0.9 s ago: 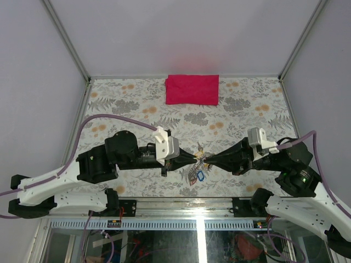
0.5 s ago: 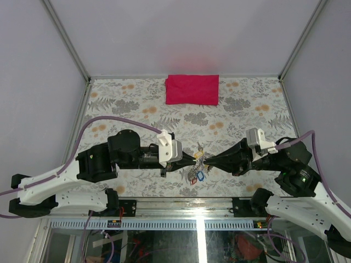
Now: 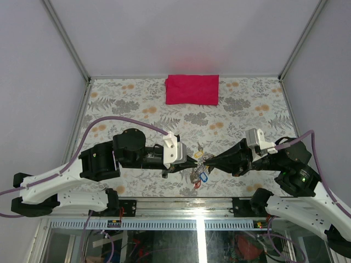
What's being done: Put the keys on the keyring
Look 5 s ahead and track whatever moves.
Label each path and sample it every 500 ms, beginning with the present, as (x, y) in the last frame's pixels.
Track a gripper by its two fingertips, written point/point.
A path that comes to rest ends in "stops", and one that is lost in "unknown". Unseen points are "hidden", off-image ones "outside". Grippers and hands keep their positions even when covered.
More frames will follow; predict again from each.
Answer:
large keyring with tagged keys: (201, 170) (201, 170) (200, 177) (200, 174) (198, 178) (201, 170) (206, 153) (218, 156) (231, 154) (233, 145) (233, 145)
robot's left gripper: (198, 164)/(198, 165) (198, 165)/(198, 166) (198, 170)/(198, 170) (198, 170)/(198, 171) (197, 170)/(197, 171) (194, 165)/(193, 174) (174, 144)/(185, 163) (161, 128)/(178, 139) (157, 129)/(176, 136) (151, 134)/(169, 135) (135, 126)/(154, 126)
robot's right gripper: (203, 161)/(203, 161) (203, 162)/(203, 162) (199, 168)/(199, 168) (199, 167)/(199, 167) (199, 169)/(199, 169) (200, 167)/(200, 167) (207, 142)/(207, 142) (221, 141)/(221, 141) (235, 137)/(235, 137) (230, 127)/(241, 127) (236, 121)/(255, 121)

